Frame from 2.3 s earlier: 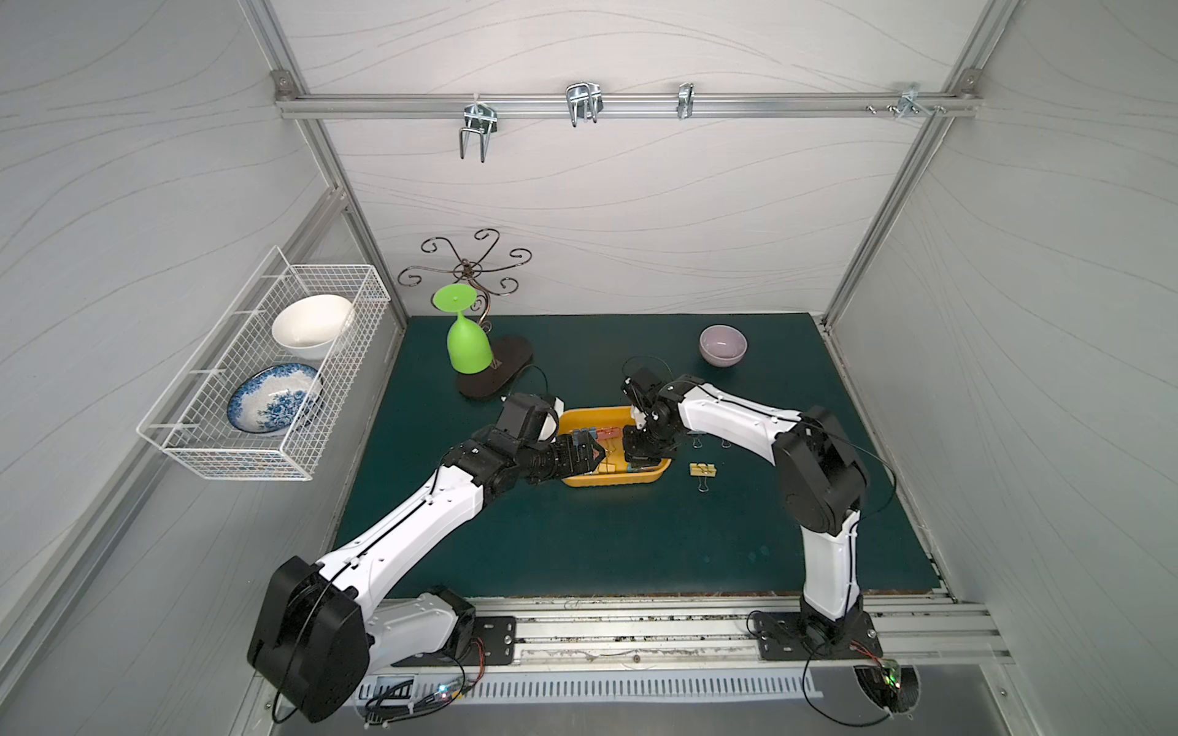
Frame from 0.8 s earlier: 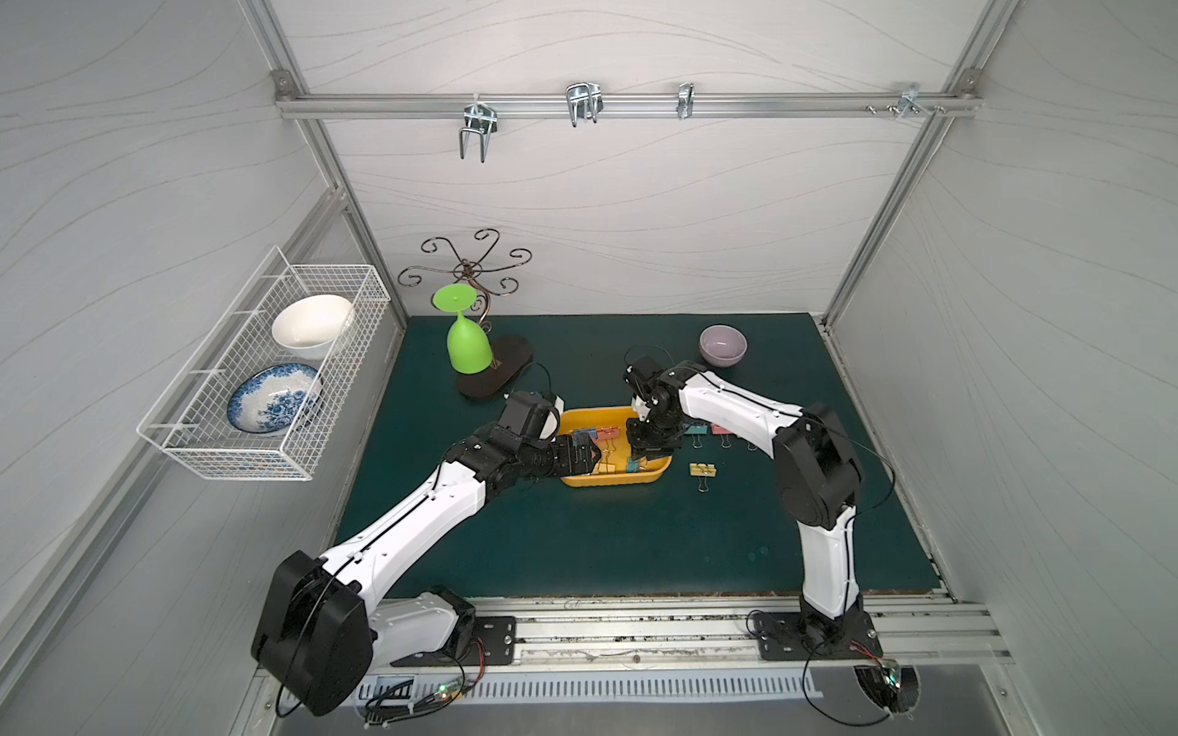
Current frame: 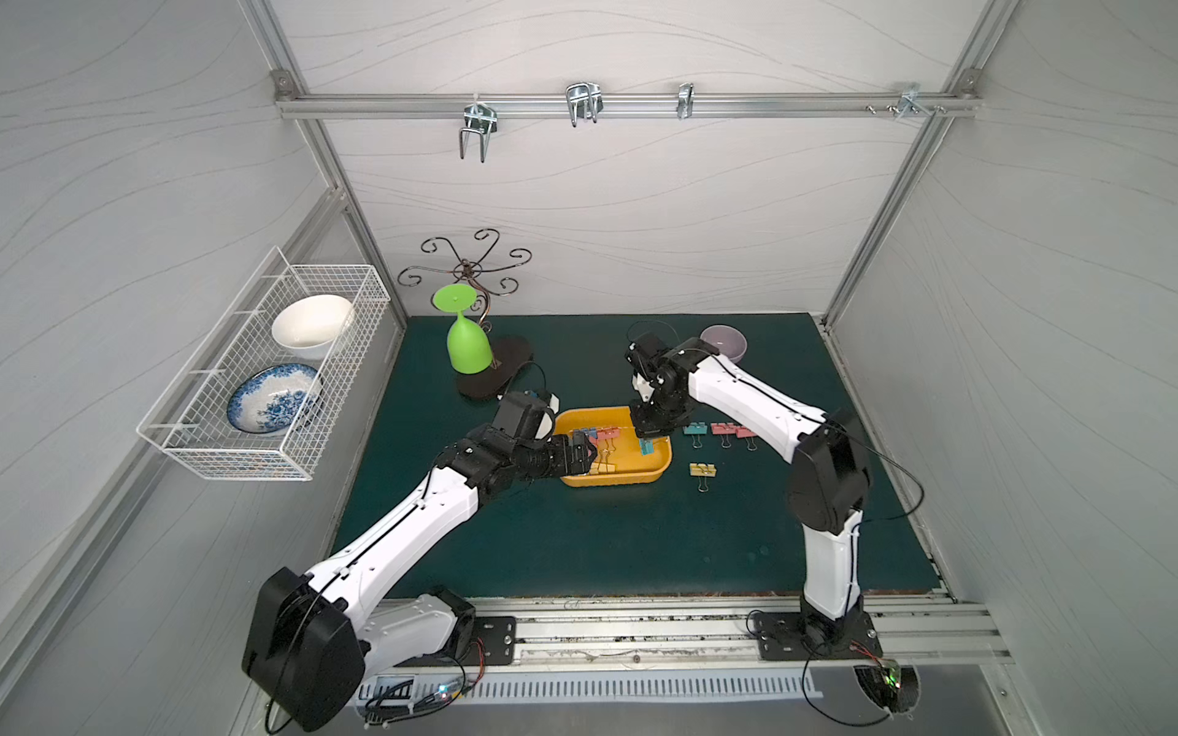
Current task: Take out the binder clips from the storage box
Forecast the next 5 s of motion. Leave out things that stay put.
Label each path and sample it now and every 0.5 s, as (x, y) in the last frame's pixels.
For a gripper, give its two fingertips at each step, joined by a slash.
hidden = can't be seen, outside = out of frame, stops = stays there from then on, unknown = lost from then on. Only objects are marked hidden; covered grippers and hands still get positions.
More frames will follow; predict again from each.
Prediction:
teal binder clip: (646, 445) (723, 461) (725, 458) (725, 458) (731, 466) stops
left gripper: (593, 462)/(593, 445) (631, 465)/(631, 447) (643, 480)/(646, 459) (640, 482)/(645, 459) (639, 482)/(644, 458) (622, 477)/(624, 451) (589, 469)/(589, 447) (565, 456)/(561, 438) stops
right gripper: (640, 436)/(648, 438) (728, 453)/(732, 458) (732, 452)/(734, 459) (733, 453)/(736, 464) (742, 462)/(745, 477) (742, 442)/(751, 465) (701, 427)/(714, 447) (639, 425)/(653, 442) (622, 425)/(640, 447) (613, 424)/(628, 443) (609, 425)/(618, 438)

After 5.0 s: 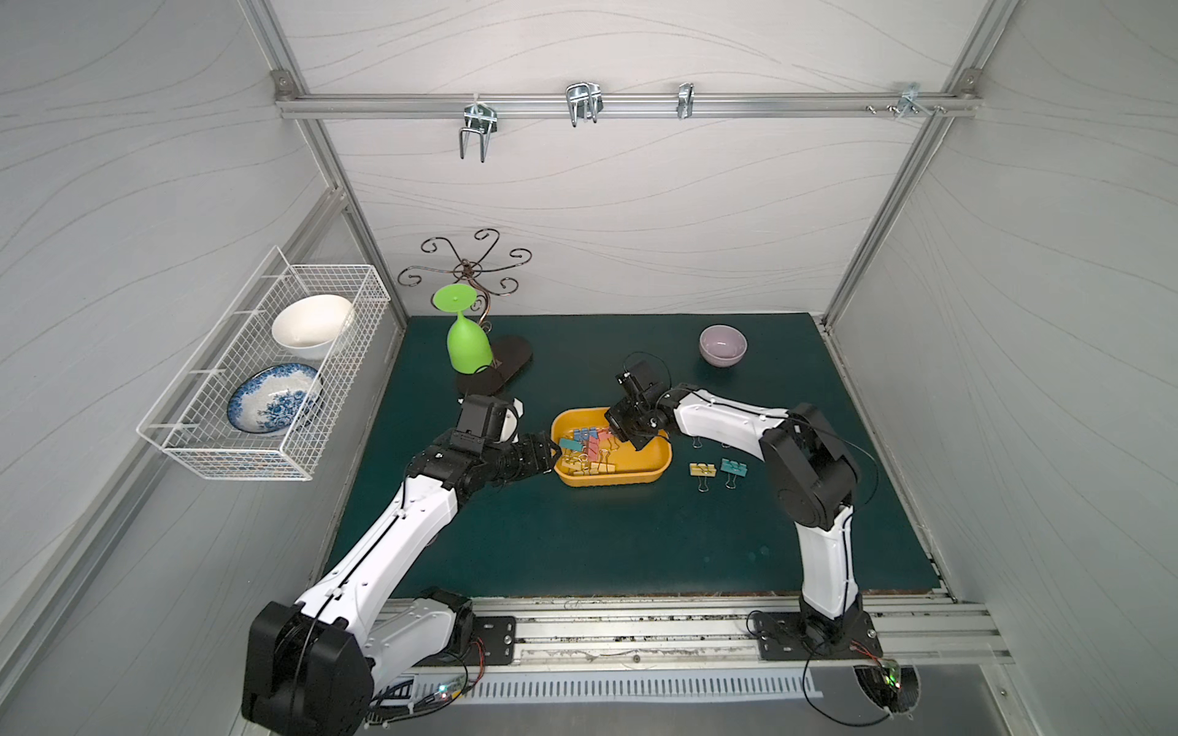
pink binder clip: (609, 434) (635, 425) (729, 412) (767, 450) (766, 461) stops
left gripper: (560, 456)/(558, 445) (560, 460)/(558, 447) (606, 454)/(604, 440) (701, 464)/(703, 444) (714, 478)/(720, 458) (704, 488)/(711, 467) (668, 479)/(671, 457) (627, 465)/(634, 450) (592, 453)/(607, 449) (590, 454)/(607, 454) (598, 462)/(611, 464)
right gripper: (609, 425)/(618, 438) (633, 414)/(640, 425) (734, 418)/(738, 425) (776, 450)/(778, 459) (777, 458)/(779, 468) (772, 462)/(777, 475) (779, 456)/(788, 477) (740, 447)/(750, 466) (670, 441)/(678, 453) (680, 438)/(687, 454) (690, 440)/(698, 456)

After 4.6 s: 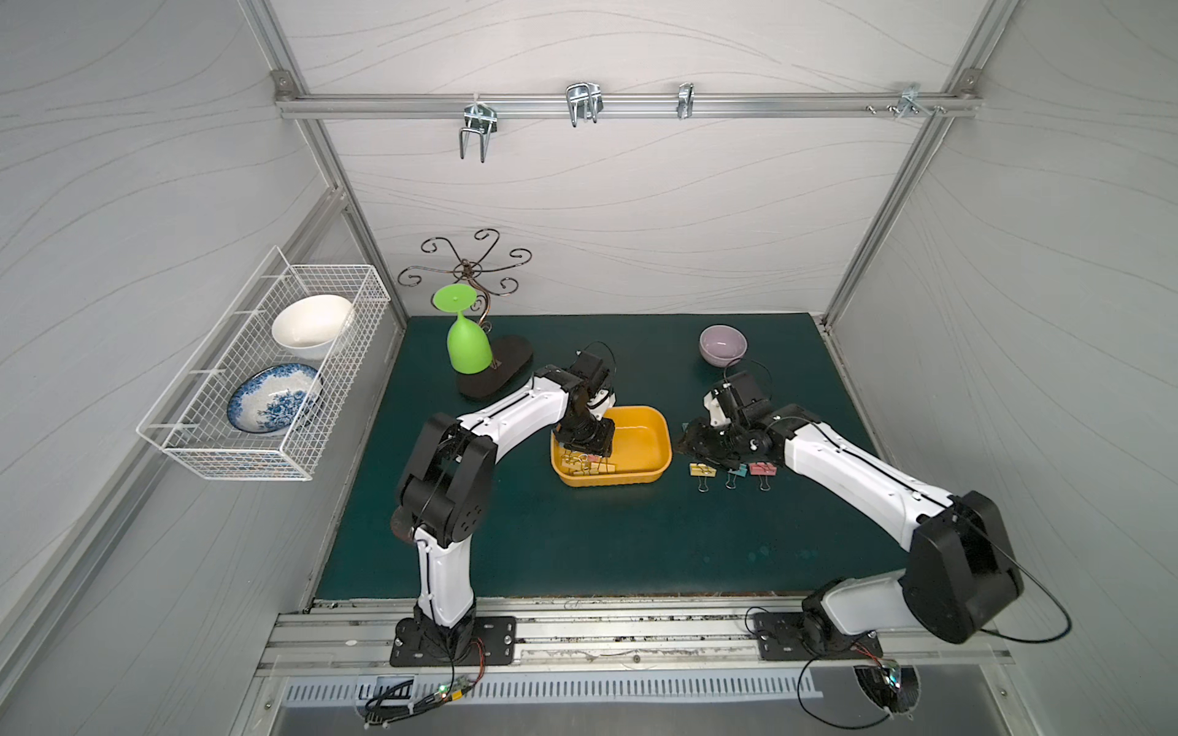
yellow binder clip: (602, 466) (602, 465) (607, 460) (624, 435) hidden hidden hidden (532, 513) stops
left gripper: (591, 454)/(607, 454) (599, 462)/(612, 463) (610, 456)/(617, 457) (619, 431)/(625, 426) (549, 460)/(554, 453) (526, 497)/(531, 489) (529, 510)/(534, 502) (532, 510)/(537, 502) (513, 506)/(517, 500) stops
right gripper: (683, 438)/(690, 454) (690, 440)/(698, 457) (693, 445)/(700, 461) (696, 453)/(703, 468) (687, 460)/(694, 476) (671, 459)/(678, 475) (664, 459)/(670, 473) stops

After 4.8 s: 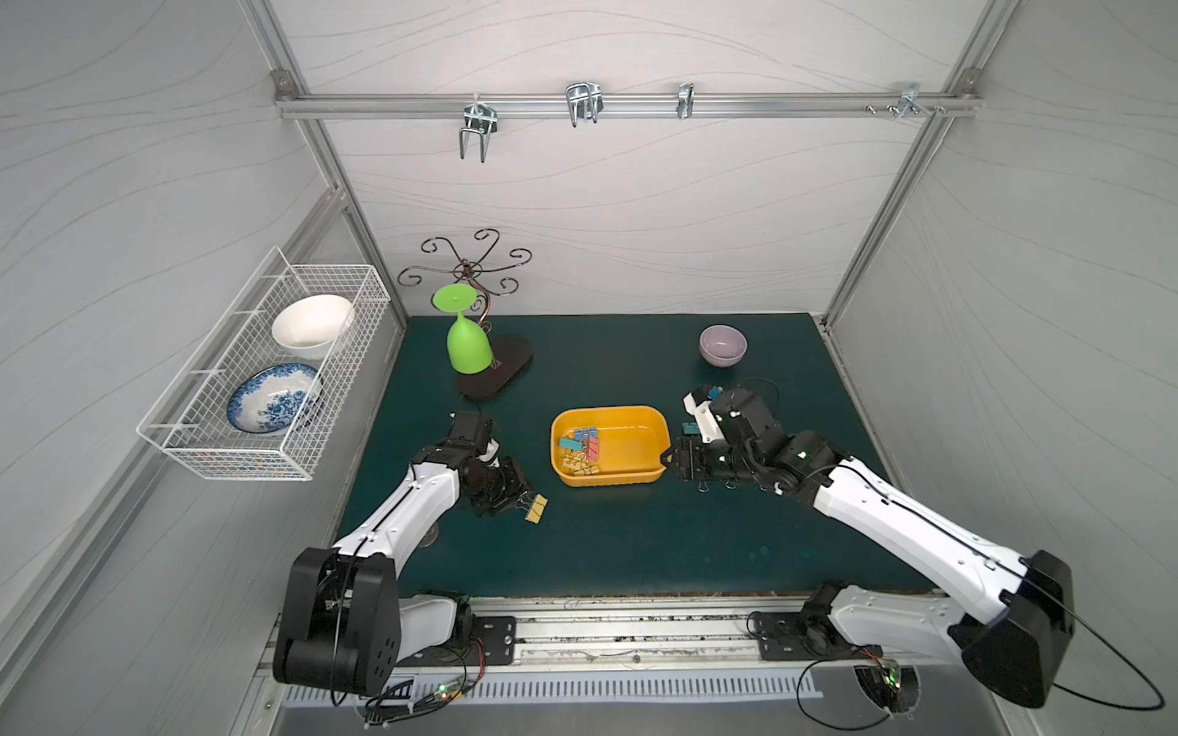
yellow binder clip: (536, 508) (536, 508) (533, 505) (518, 488) (504, 472) (494, 466) (492, 475) (490, 477) (490, 477) (490, 477) hidden
left gripper: (521, 504)/(525, 499) (521, 504)/(525, 499) (519, 502)/(522, 496) (507, 492)/(512, 484) (496, 481)/(501, 473) (488, 478)/(496, 466) (485, 486)/(498, 466) (563, 445)/(563, 431) (572, 434)/(589, 429) (569, 427)/(593, 425) (583, 431)/(605, 436)
right gripper: (661, 454)/(666, 467) (662, 454)/(668, 467) (662, 454)/(668, 467) (661, 450)/(667, 465) (660, 446)/(667, 463) (665, 440)/(671, 460) (680, 432)/(684, 457) (696, 436)/(698, 462) (668, 447)/(674, 462) (668, 449)/(674, 464) (683, 450)/(685, 470)

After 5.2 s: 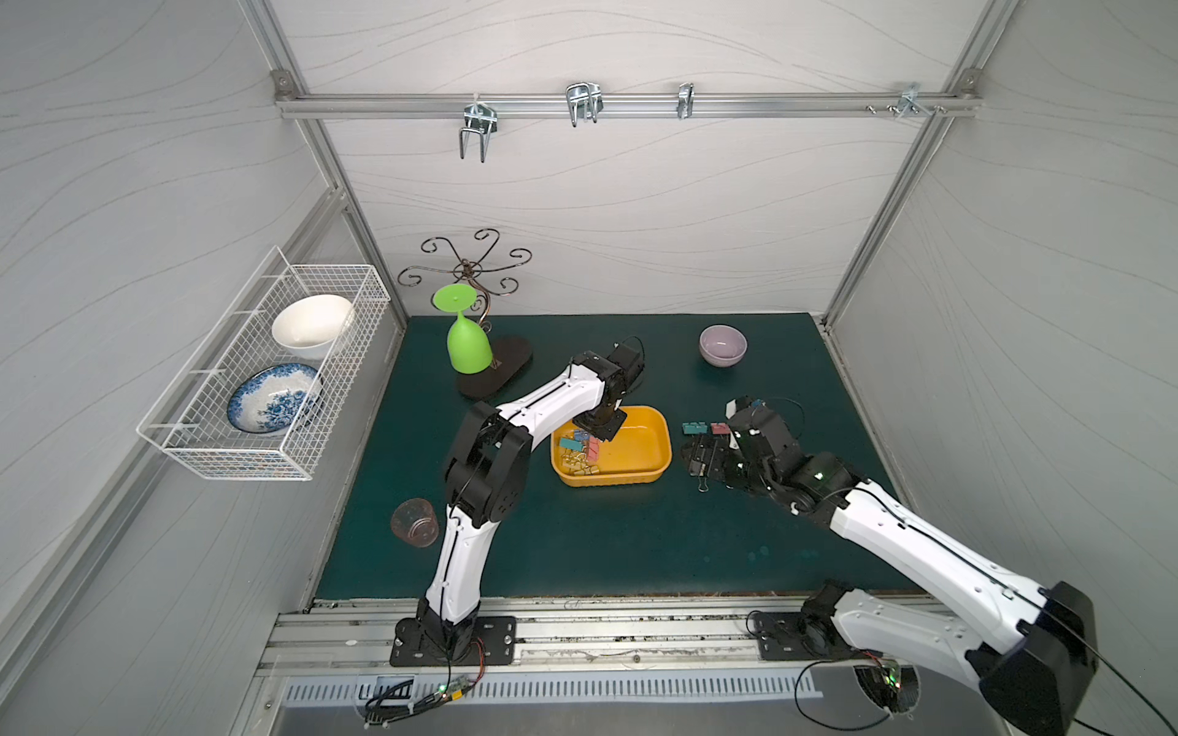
pink binder clip: (593, 447) (593, 447) (593, 448) (596, 452) hidden (644, 462) (645, 461) (646, 460) (646, 460) (646, 460) hidden
left gripper: (589, 432)/(609, 440) (587, 433)/(607, 440) (585, 437)/(605, 445) (590, 441)/(604, 450) (628, 458)/(637, 459) (632, 468)/(642, 464) (562, 484)/(571, 478) (522, 495)/(530, 489) (521, 497)/(531, 491) (524, 497)/(537, 490) (542, 497)/(552, 482)
right gripper: (688, 451)/(690, 473) (691, 452)/(693, 475) (696, 451)/(698, 475) (696, 451)/(698, 475) (707, 455)/(709, 478) (712, 458)/(715, 480) (701, 454)/(703, 477) (693, 451)/(695, 475) (695, 451)/(696, 475) (695, 451)/(698, 476) (674, 453)/(680, 473)

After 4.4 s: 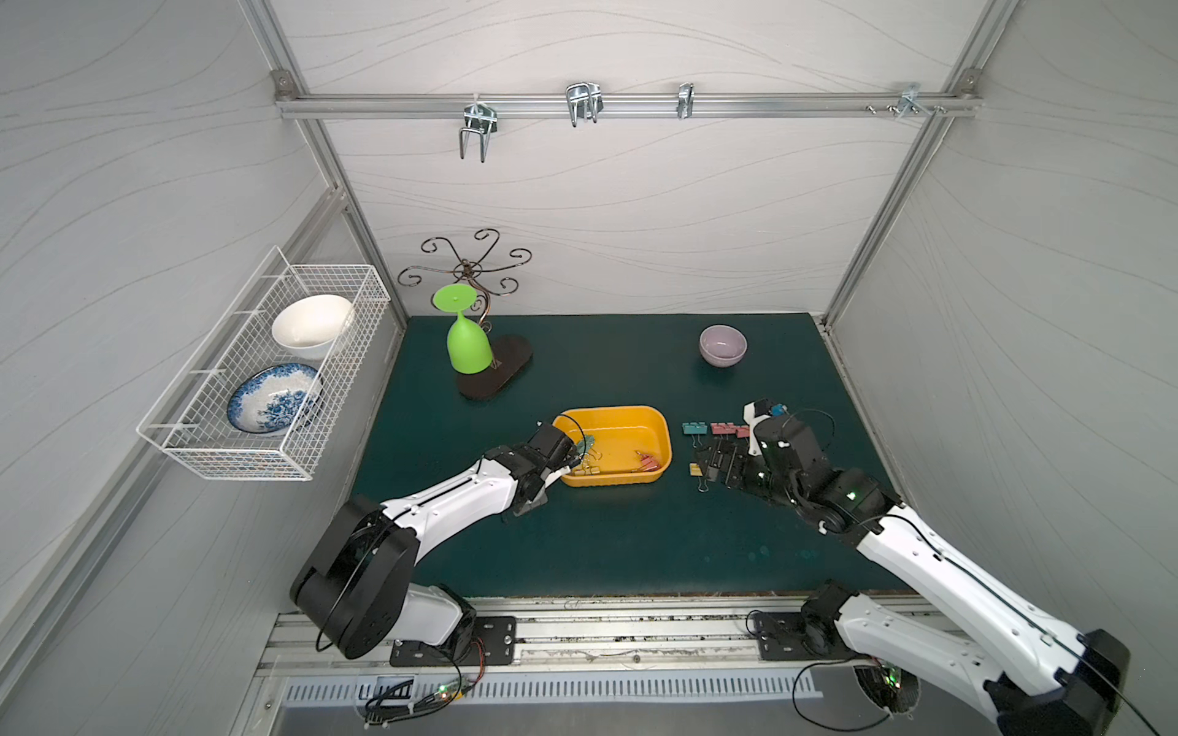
pink binder clip: (646, 460) hidden hidden hidden hidden hidden hidden (638, 438) (635, 448) (631, 456) (631, 458)
left gripper: (521, 497)/(534, 491) (538, 497)/(549, 483) (555, 497)/(564, 475) (572, 497)/(580, 467) (571, 500)/(578, 469) (570, 502)/(577, 472) (575, 496)/(582, 470) (599, 476)/(603, 461) (619, 459)/(619, 450) (617, 447)/(617, 438) (615, 458)/(615, 451)
right gripper: (699, 451)/(701, 477) (679, 453)/(683, 473) (658, 454)/(666, 470) (637, 456)/(648, 467) (635, 453)/(646, 463) (634, 451)/(645, 459) (638, 441)/(646, 447) (644, 433)/(648, 439) (642, 442)/(644, 448) stops

